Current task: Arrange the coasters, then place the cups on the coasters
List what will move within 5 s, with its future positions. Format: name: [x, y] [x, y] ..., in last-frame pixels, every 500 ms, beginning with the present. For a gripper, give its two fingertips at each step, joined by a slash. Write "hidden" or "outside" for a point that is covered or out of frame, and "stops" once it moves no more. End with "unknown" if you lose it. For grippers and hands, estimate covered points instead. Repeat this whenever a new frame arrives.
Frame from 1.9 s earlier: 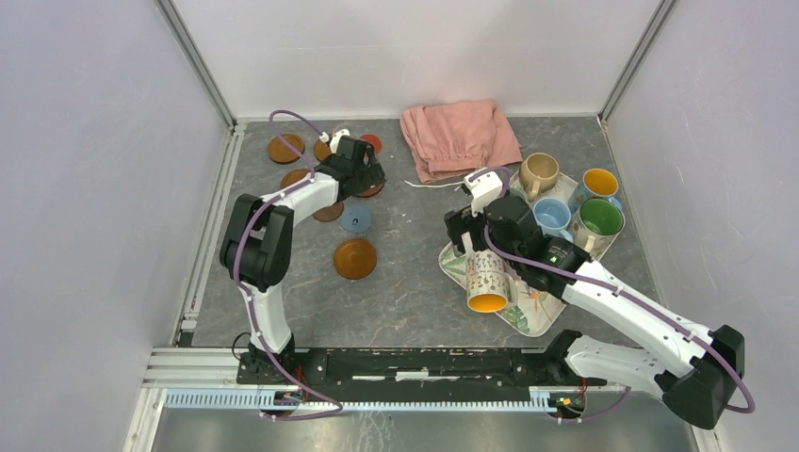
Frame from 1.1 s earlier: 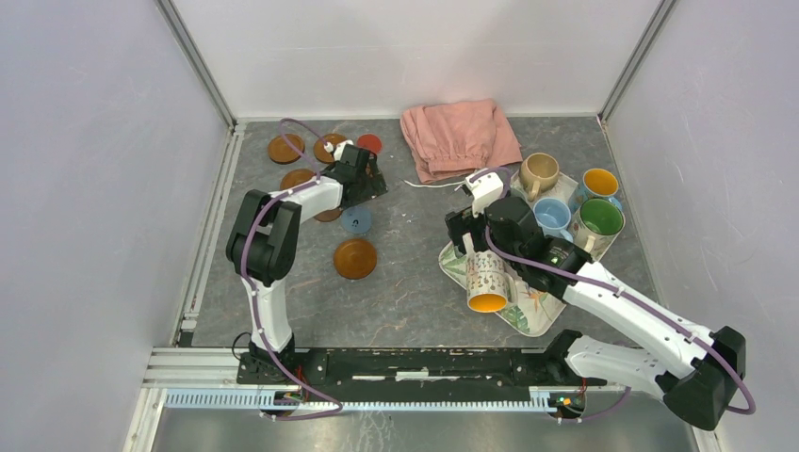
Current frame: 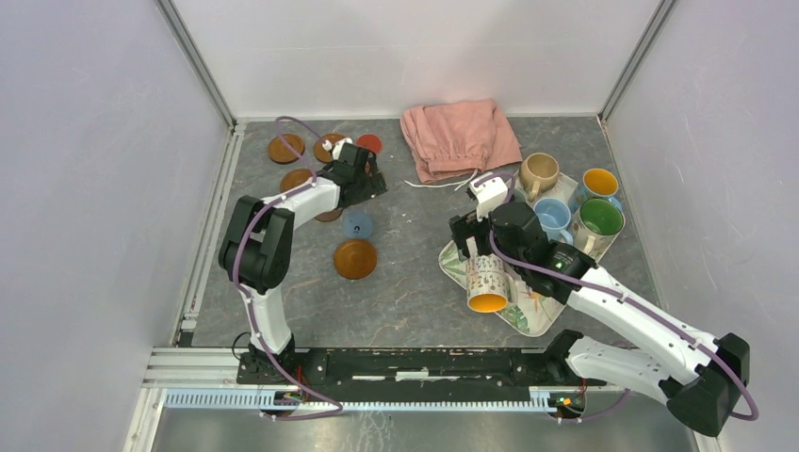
brown wooden coaster: [298, 184] [301, 186] [301, 186] [283, 193] [271, 197] stops
robot's left gripper: [352, 200]/[380, 189] [330, 175]/[355, 160] [322, 177]/[346, 161] [301, 183]/[325, 165] [289, 186]/[312, 168] [288, 191]/[312, 174] [269, 195]/[292, 176] [277, 195]/[301, 177] [279, 190]/[302, 172] [280, 185]/[304, 167] [318, 183]/[345, 169]

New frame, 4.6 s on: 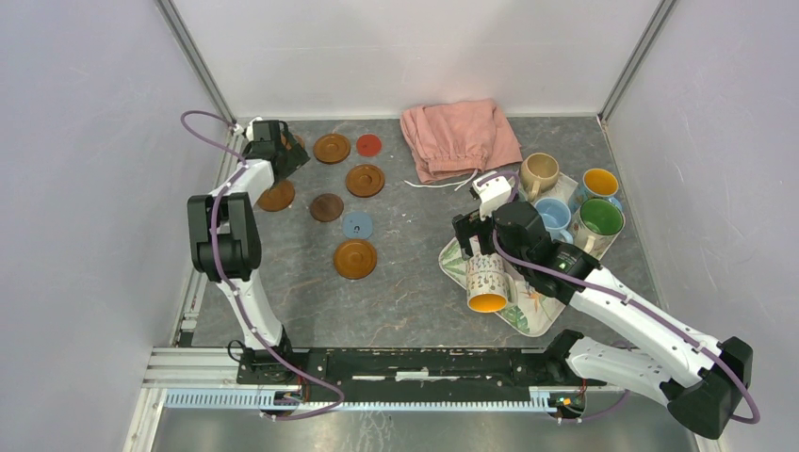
small dark brown coaster: [327, 207] [327, 208] [326, 208] [324, 213] [320, 223] stops
robot's left gripper: [280, 178]/[304, 160] [330, 185]/[357, 172] [331, 204]/[358, 189] [321, 224]/[347, 207] [311, 236]/[337, 217] [301, 232]/[325, 212] [305, 223]/[329, 203] [314, 216]/[338, 198] [318, 216]/[343, 198] [325, 218]/[353, 202] [359, 257]/[390, 248]

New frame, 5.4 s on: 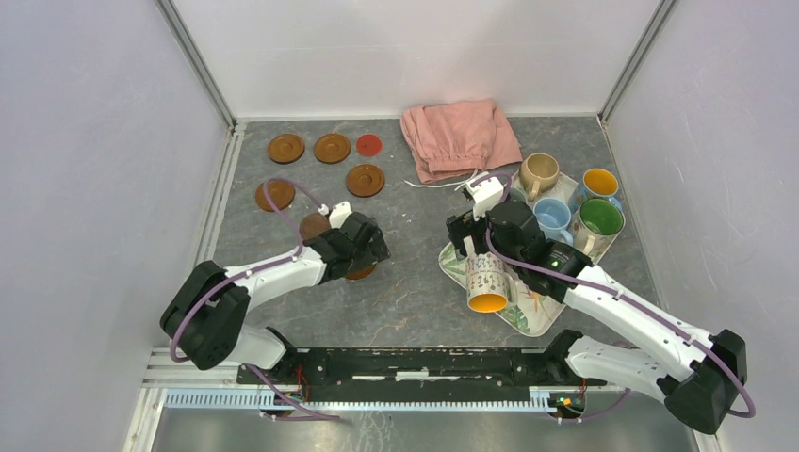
brown wooden coaster: [355, 258] [334, 267] [305, 267] [280, 261] [263, 243] [263, 235] stops
robot's left gripper: [354, 264]/[383, 251] [318, 270]/[342, 248] [290, 273]/[309, 245] [263, 253]/[277, 225] [259, 228]/[274, 200] [265, 218]/[280, 192] [268, 211]/[286, 185] [305, 214]/[328, 192] [314, 221]/[338, 201] [318, 231]/[343, 212] [320, 241]/[346, 223]

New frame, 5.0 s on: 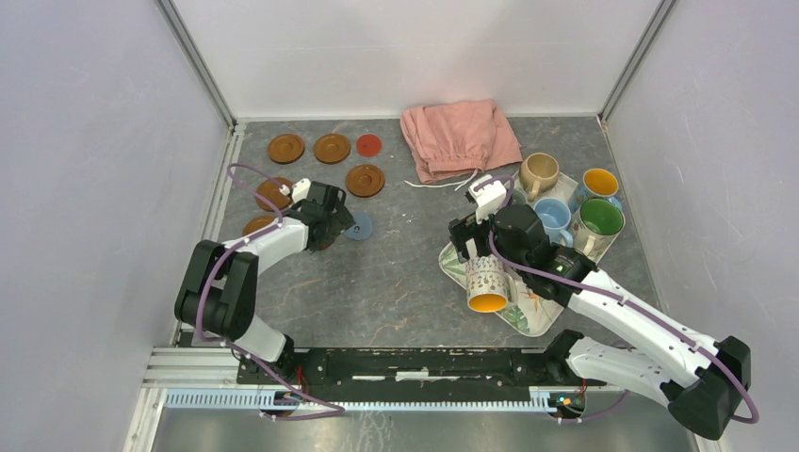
robot's left gripper: [320, 242]/[347, 223] [323, 229]/[350, 211] [342, 204]/[368, 188] [346, 209]/[373, 195] [349, 216]/[376, 202] [354, 222]/[381, 210] [354, 214]/[383, 204] [368, 178]/[397, 170] [369, 179]/[398, 171] [365, 188]/[394, 180] [362, 194]/[391, 186]

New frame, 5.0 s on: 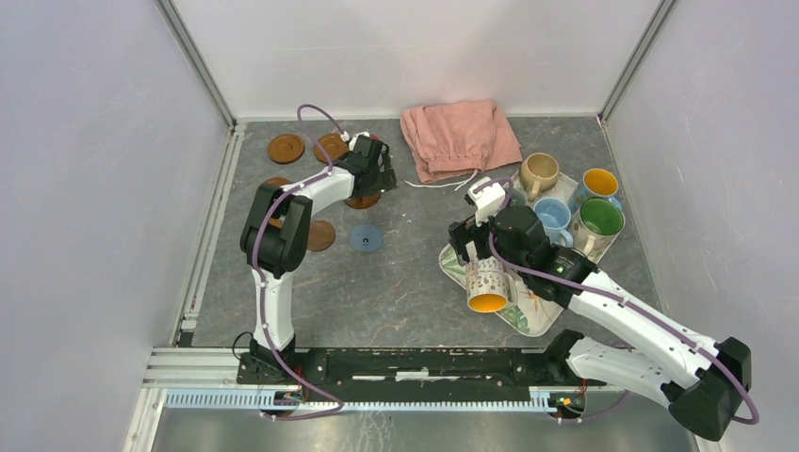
robot's left gripper: [362, 194]/[391, 186] [363, 190]/[394, 183] [372, 215]/[406, 213] [398, 255]/[429, 260] [399, 259]/[429, 264] [389, 255]/[420, 260] [376, 253]/[408, 255] [375, 255]/[407, 254] [376, 255]/[408, 254] [384, 258]/[416, 258] [405, 246]/[436, 249]
robot's right gripper: [451, 238]/[484, 218] [452, 241]/[485, 221] [461, 246]/[495, 229] [475, 257]/[511, 243] [479, 252]/[516, 246] [495, 224]/[519, 223] [494, 225]/[515, 225] [493, 225]/[511, 225] [487, 226]/[505, 226] [472, 227]/[495, 226] [461, 220]/[486, 219]

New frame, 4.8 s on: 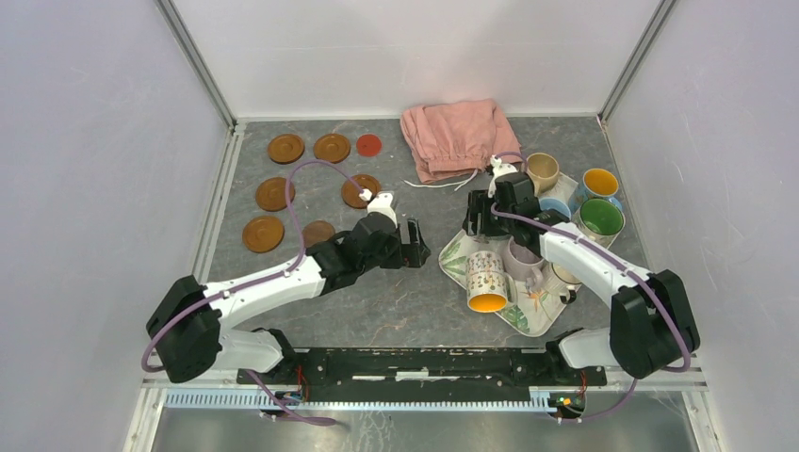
grey-green mug: [499, 216] [499, 216] [499, 216] [499, 216] [499, 216] [499, 215] [498, 210] [478, 164] [369, 133] [319, 124] [293, 125]
robot's left gripper: [397, 251]/[428, 252] [417, 238]/[447, 243] [455, 202]/[479, 212] [469, 217]/[488, 230] [474, 226]/[486, 236] [480, 227]/[484, 231] [477, 223]/[482, 227] [459, 187]/[465, 190] [365, 147]/[371, 148] [311, 136]/[317, 136] [285, 140]/[291, 139]
robot's right gripper: [464, 225]/[488, 224] [475, 206]/[506, 205] [509, 192]/[545, 194] [514, 193]/[550, 196] [516, 194]/[553, 197] [516, 195]/[554, 197] [516, 195]/[554, 197] [516, 195]/[554, 197] [503, 202]/[543, 200] [494, 209]/[532, 204] [488, 213]/[525, 207]

